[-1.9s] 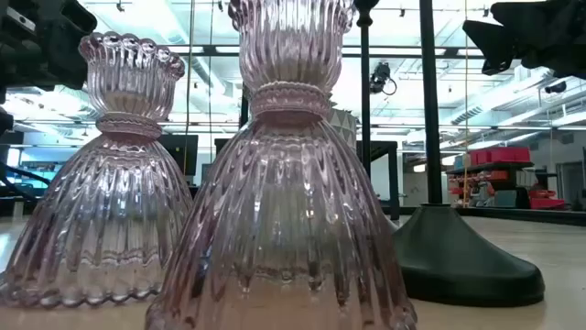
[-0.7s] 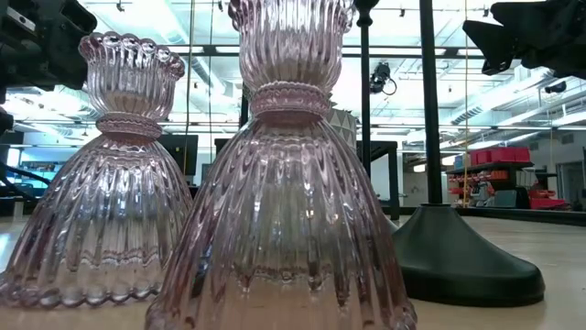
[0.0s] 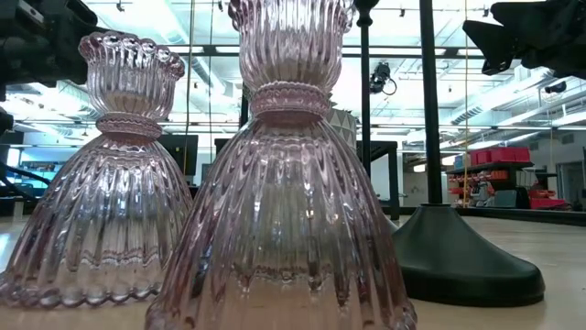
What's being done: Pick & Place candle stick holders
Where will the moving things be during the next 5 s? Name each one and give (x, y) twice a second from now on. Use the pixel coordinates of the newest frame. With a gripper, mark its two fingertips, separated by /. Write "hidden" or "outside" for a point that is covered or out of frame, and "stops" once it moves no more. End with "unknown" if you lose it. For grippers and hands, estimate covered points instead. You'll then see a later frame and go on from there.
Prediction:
robot's left gripper: (150, 56)/(138, 42) (155, 41)/(139, 23) (192, 2)/outside (248, 49)/(234, 32) (258, 72)/(248, 57) (262, 62)/(252, 45) (259, 57)/(255, 51) (259, 57)/(259, 56) (258, 4)/(258, 3) outside outside

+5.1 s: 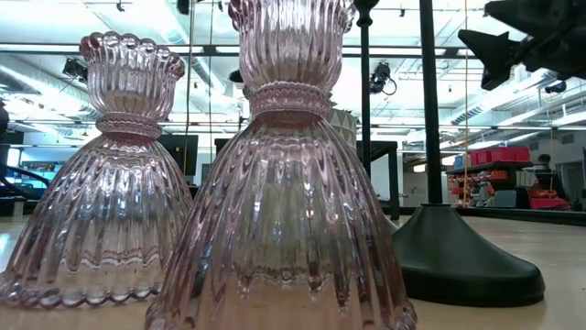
robot's left gripper: outside (282, 38)/(282, 38) (307, 71)/(307, 71) (304, 78)/(304, 78) (308, 83)/(308, 83) (310, 85)/(310, 85) (310, 91)/(310, 91) (310, 93)/(311, 92) (307, 98)/(311, 94) (299, 102)/(304, 96) (269, 101)/(273, 94)
robot's right gripper: (482, 10)/(459, 36) (475, 17)/(456, 40) (474, 18)/(455, 40) (472, 23)/(454, 45) stops

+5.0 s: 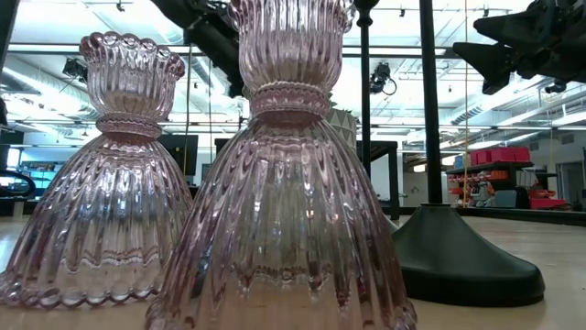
robot's left gripper: (269, 101)/(273, 94) (222, 90)/(221, 76) (189, 53)/(182, 35) (160, 22)/outside (119, 21)/outside (72, 134)/outside (103, 112)/(22, 68) (123, 103)/(57, 60) (128, 99)/(61, 53) (142, 105)/(53, 43) (169, 131)/(90, 77)

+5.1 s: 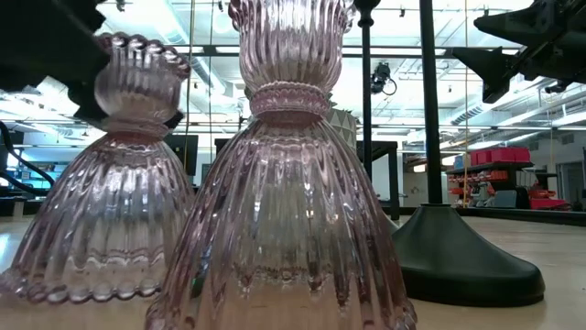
pink ribbed glass candle holder: (120, 177) (121, 178) (118, 173) (113, 131) (116, 28) hidden hidden hidden hidden hidden hidden
robot's left gripper: (175, 123)/(101, 67) (190, 147)/(124, 100) (172, 136)/(128, 107) (168, 126)/(127, 97) outside outside outside (261, 41)/(266, 32) (281, 81)/(285, 75) (308, 102)/(312, 97) (309, 109)/(313, 104)
robot's right gripper: (471, 25)/(452, 52) (471, 25)/(452, 52) (471, 25)/(452, 52) (471, 25)/(452, 52) (471, 25)/(452, 52) (471, 25)/(452, 52) (471, 25)/(452, 52) (471, 27)/(453, 51) (474, 11)/(457, 32) (462, 26)/(453, 42) (462, 26)/(453, 42)

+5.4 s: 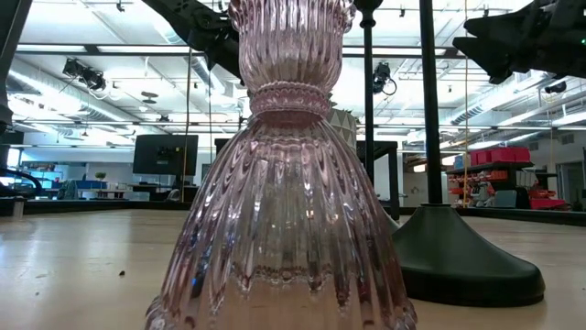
robot's left gripper: (308, 111)/(312, 107) (308, 111)/(312, 106) (312, 106)/(316, 102) (309, 110)/(315, 104) (306, 111)/(314, 105) (295, 82)/(302, 73) (268, 48)/(263, 26) outside outside outside (267, 78)/(260, 56)

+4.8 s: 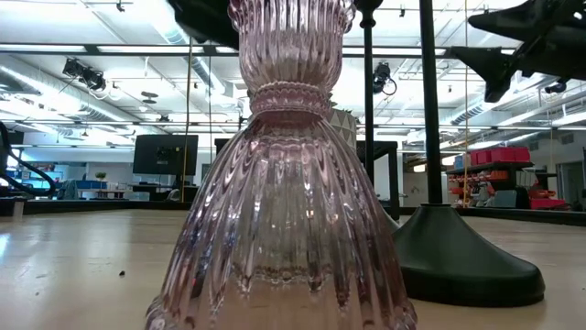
clear ribbed glass candle holder: (283, 176) (283, 176) (283, 176) (284, 176) (278, 167) (260, 144) (245, 126) hidden hidden hidden hidden
tall black metal candlestick: (436, 165) (436, 165) (436, 165) (438, 165) (442, 165) (449, 166) (454, 167) stops
robot's left gripper: (268, 55)/(258, 26) (260, 80)/(251, 56) (256, 105)/(250, 93) (283, 126)/(284, 118) (303, 173)/(305, 172) (300, 171)/(301, 169) (253, 90)/(250, 81) outside outside outside outside

